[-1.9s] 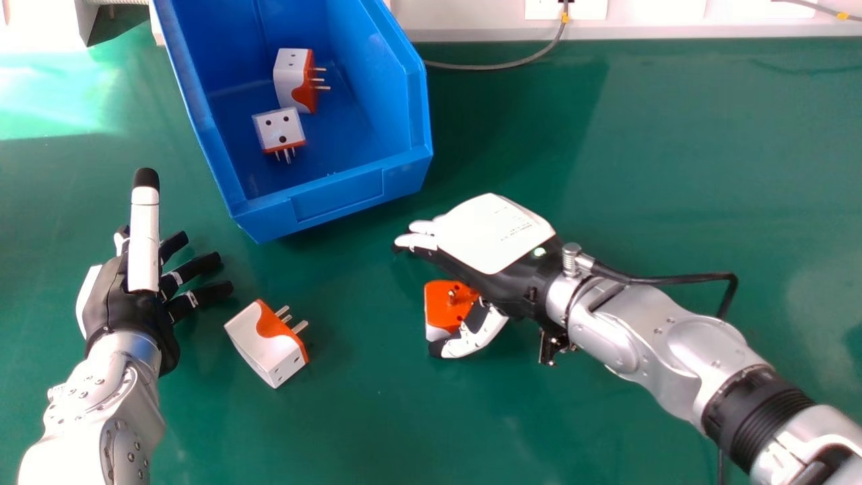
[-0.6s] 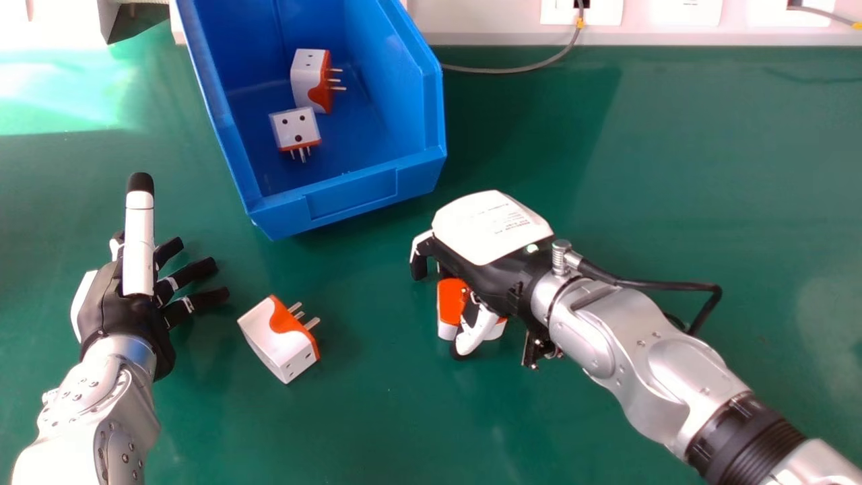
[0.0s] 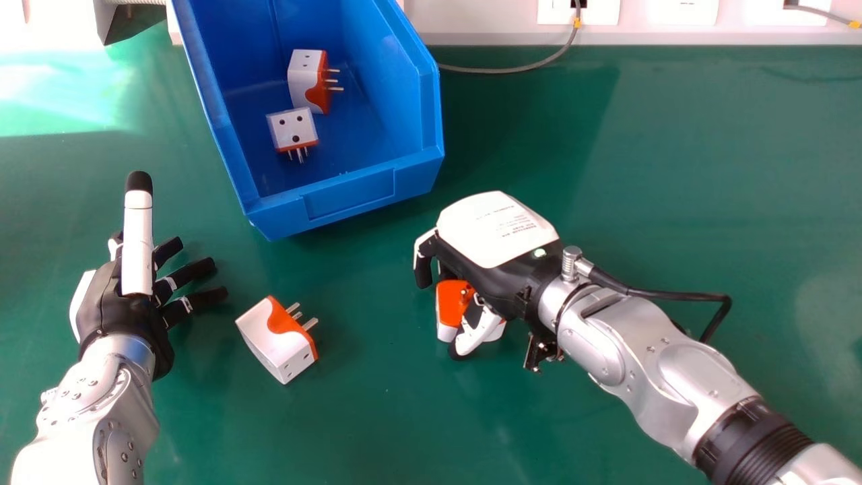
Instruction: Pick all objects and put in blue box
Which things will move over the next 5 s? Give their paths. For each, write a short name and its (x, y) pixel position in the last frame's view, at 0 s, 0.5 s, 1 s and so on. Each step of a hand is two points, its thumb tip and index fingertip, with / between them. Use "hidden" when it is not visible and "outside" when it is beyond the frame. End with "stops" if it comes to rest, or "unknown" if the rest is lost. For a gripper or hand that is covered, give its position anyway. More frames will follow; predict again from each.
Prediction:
white and orange plug adapter: (467, 311) (466, 311) (455, 302) (446, 298) (447, 299) (453, 300) (465, 300) (467, 300) (467, 302) (465, 311) (473, 313)
right robot hand: (457, 353)/(423, 283) (455, 353)/(428, 288) (432, 316)/(413, 252) (404, 276)/(394, 214) (401, 278)/(390, 217) (415, 294)/(399, 213) (433, 328)/(414, 196) (430, 348)/(422, 175) (448, 372)/(438, 222) (454, 377)/(411, 256) (457, 375)/(428, 292)

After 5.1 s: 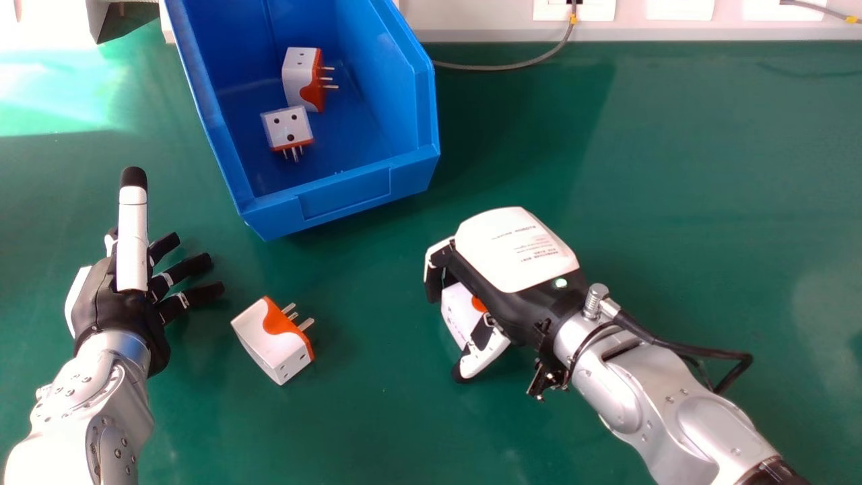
white and orange plug adapter: (475, 313) (469, 309) (452, 297) (438, 278) (430, 260) (439, 199) (402, 131) (377, 77) (394, 79) (373, 69) (358, 65)
left robot hand: (133, 172)/(113, 233) (133, 172)/(113, 233) (133, 172)/(113, 233) (134, 172)/(113, 233) (135, 172)/(113, 233) (141, 166)/(117, 222) (145, 160)/(119, 216) (150, 156)/(122, 210) (156, 155)/(127, 207) stops
right robot hand: (458, 375)/(434, 299) (450, 372)/(432, 300) (430, 356)/(417, 282) (413, 335)/(398, 254) (400, 315)/(387, 237) (403, 252)/(397, 175) (380, 187)/(350, 112) (372, 134)/(319, 64) (407, 128)/(341, 68) (383, 112)/(320, 60) (372, 110)/(302, 51)

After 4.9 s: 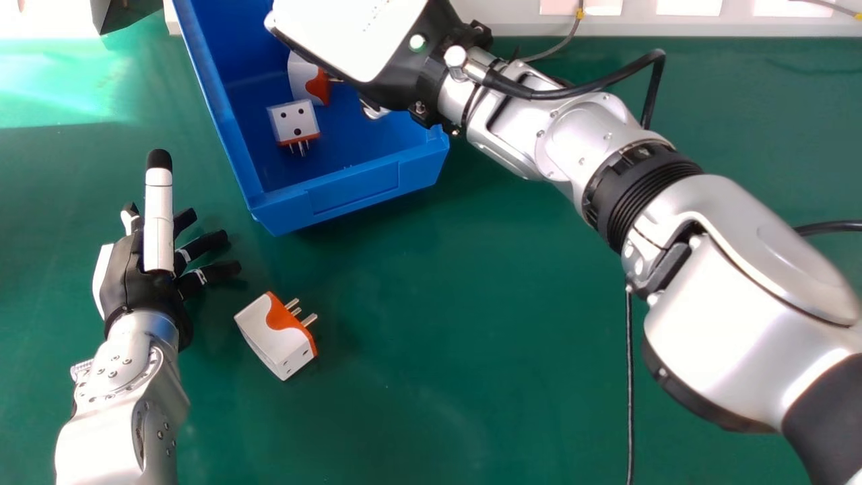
white and orange plug adapter: (354, 65) (373, 67) (311, 65) (310, 65) stops
white and orange plug adapter: (276, 335) (276, 335) (276, 335) (276, 336) (273, 338) (273, 338) (273, 339) (273, 340) (273, 342) (274, 345) (280, 360)
white and orange plug adapter: (294, 124) (294, 124) (281, 116) stops
white and orange plug adapter: (311, 73) (311, 73) (246, 79) stops
right robot hand: (368, 109)/(302, 54) (391, 113)/(304, 40) (360, 158)/(258, 2) (338, 154)/(306, 0) (312, 181)/(407, 37) (275, 393)/(326, 200) (271, 460)/(291, 262) (275, 468)/(269, 271) (290, 456)/(252, 293) (298, 444)/(235, 311) (277, 430)/(229, 328)

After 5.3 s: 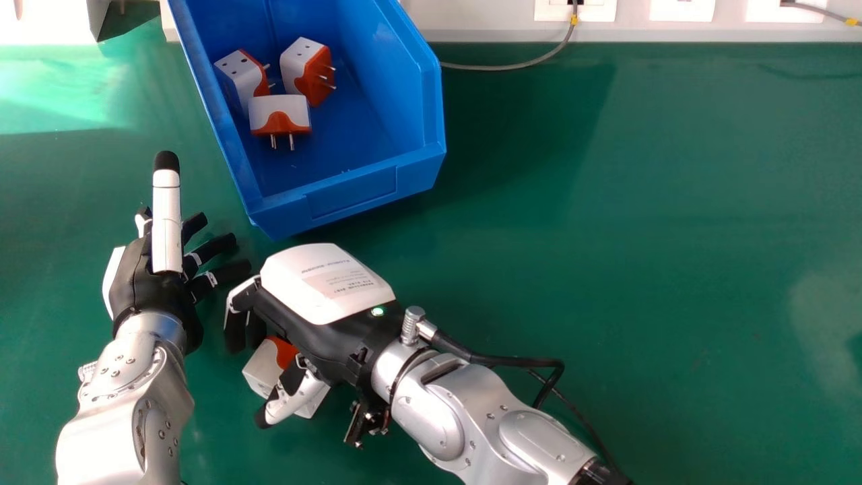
white and orange plug adapter: (287, 377) (290, 385) (307, 408) (318, 422) stops
right robot hand: (261, 420)/(233, 346) (252, 415)/(225, 345) (275, 441)/(237, 368) (299, 467)/(238, 373) (321, 483)/(228, 361) (346, 484)/(220, 374) (372, 484)/(212, 405) (384, 480)/(222, 410) (394, 473)/(231, 407) (400, 475)/(240, 422) (405, 484)/(253, 443)

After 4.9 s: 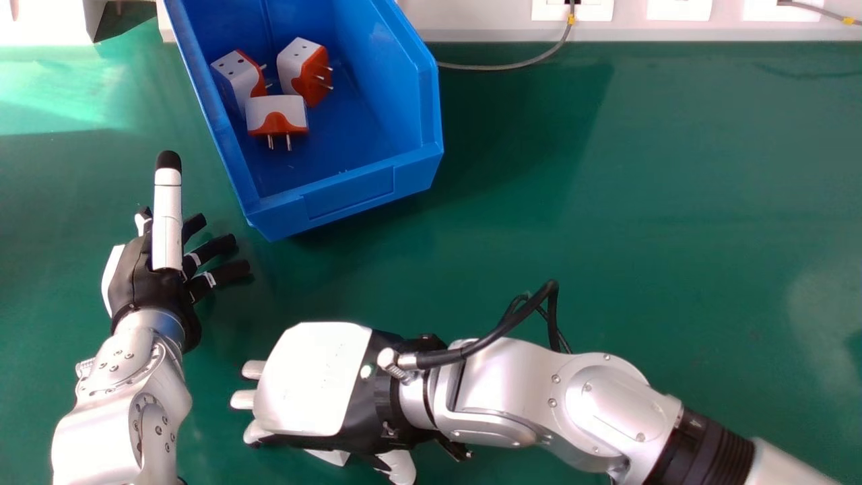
white and orange plug adapter: (315, 423) (315, 423) (315, 423) (318, 423) (321, 423) (323, 423) (321, 425) (318, 401) (315, 377) (322, 310) (331, 246)
right robot hand: (405, 484)/(252, 443) (402, 483)/(257, 442) (399, 482)/(262, 441) (386, 481)/(274, 442) (373, 480)/(287, 444) (372, 480)/(293, 445) (368, 483)/(294, 450) (353, 455)/(280, 413) (342, 429)/(265, 377) (336, 365)/(264, 297) (336, 304)/(271, 226)

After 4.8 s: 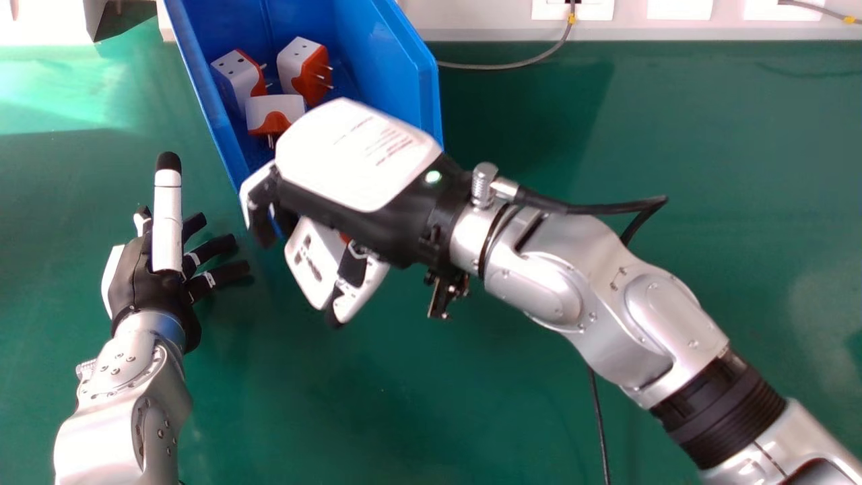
white and orange plug adapter: (327, 263) (338, 221) (348, 179) (358, 137) (357, 119) (359, 101) (360, 93) (352, 98) (344, 103) (339, 106) (331, 106)
white and orange plug adapter: (276, 116) (276, 115) (276, 114) (276, 113) (277, 111) (277, 110) (277, 111) (275, 112) (272, 113) (267, 116) (259, 120)
white and orange plug adapter: (238, 81) (238, 80) (238, 79) (238, 78) (240, 76) (241, 75) (240, 75) (238, 75) (236, 75) (230, 78) (220, 83)
right robot hand: (334, 321)/(265, 243) (339, 278)/(279, 201) (344, 236)/(292, 159) (349, 194)/(306, 117) (356, 170)/(302, 105) (364, 148)/(301, 92) (369, 142)/(296, 71) (369, 154)/(275, 41) (369, 166)/(253, 10) (412, 180)/(357, 20) (485, 200)/(542, 49)

